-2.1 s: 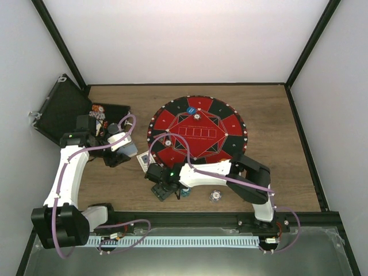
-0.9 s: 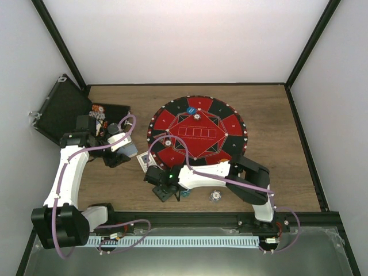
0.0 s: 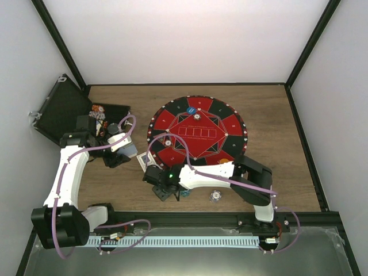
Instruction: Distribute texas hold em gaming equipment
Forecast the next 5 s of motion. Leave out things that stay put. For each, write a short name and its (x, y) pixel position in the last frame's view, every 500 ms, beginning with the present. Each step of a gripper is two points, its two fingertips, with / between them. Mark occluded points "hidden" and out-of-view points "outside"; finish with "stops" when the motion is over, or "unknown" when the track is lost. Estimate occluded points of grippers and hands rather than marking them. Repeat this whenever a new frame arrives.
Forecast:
robot's right gripper: (159, 193)/(166, 186) (182, 166)/(190, 162) (205, 167)/(213, 164) (207, 163)/(215, 161) (198, 159)/(213, 154) (175, 186)/(190, 177) (177, 190)/(190, 182) (180, 191)/(190, 185) (180, 191)/(189, 186) (181, 191)/(189, 186) (179, 187)/(186, 182)

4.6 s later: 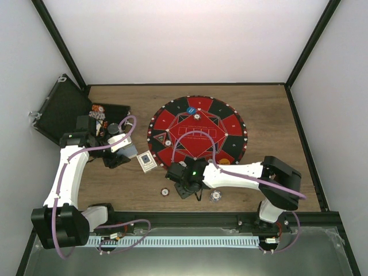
robot's right gripper: (181, 191)/(189, 186) (176, 182)/(184, 177) (171, 150)/(179, 146) (164, 155)/(171, 151) (161, 156)/(173, 150) (168, 164)/(183, 157) (178, 194)/(192, 186) (178, 193)/(189, 187) (180, 192)/(189, 187) stops

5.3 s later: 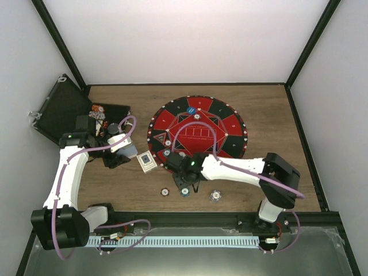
robot's right gripper: (180, 181)/(188, 177) (198, 113)/(206, 112) (205, 110)/(212, 110) (200, 109)/(213, 109) (194, 117)/(209, 115) (176, 186)/(193, 177) (177, 194)/(190, 187) (179, 193)/(189, 187) (181, 194)/(189, 189) (181, 190)/(188, 186) (204, 152)/(212, 151)

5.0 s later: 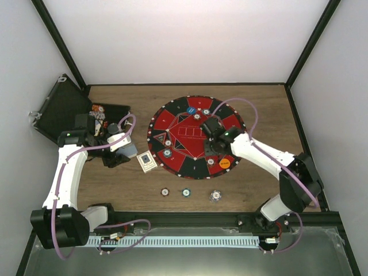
robot's right gripper: (207, 149)/(216, 148) (213, 149)/(222, 148) (214, 153)/(224, 152) (209, 148)/(226, 147) (193, 177)/(213, 171) (203, 193)/(222, 188) (206, 198)/(223, 194) (209, 197)/(221, 195) (211, 196)/(219, 194) (201, 179)/(210, 177) (183, 148)/(191, 146)

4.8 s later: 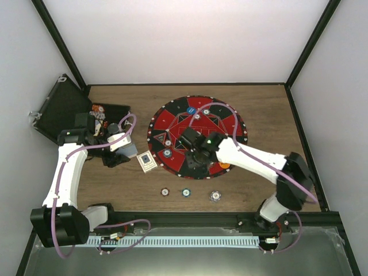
robot's right gripper: (190, 161)/(199, 158) (170, 130)/(178, 128) (168, 134)/(175, 131) (166, 134)/(176, 131) (173, 128)/(187, 124) (205, 167)/(222, 163) (206, 190)/(223, 187) (208, 196)/(223, 194) (209, 196)/(219, 194) (209, 193)/(218, 192) (201, 170)/(210, 169)

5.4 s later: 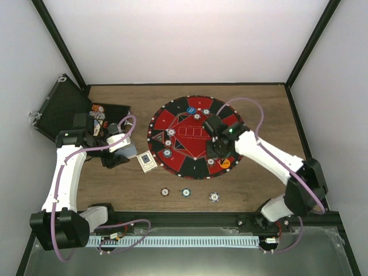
robot's right gripper: (210, 153)/(219, 152) (215, 109)/(222, 110) (212, 112)/(219, 113) (209, 110)/(221, 112) (204, 134)/(219, 134) (205, 189)/(223, 187) (206, 197)/(221, 196) (206, 199)/(220, 198) (208, 200)/(220, 198) (208, 197)/(218, 196) (209, 196)/(218, 195)

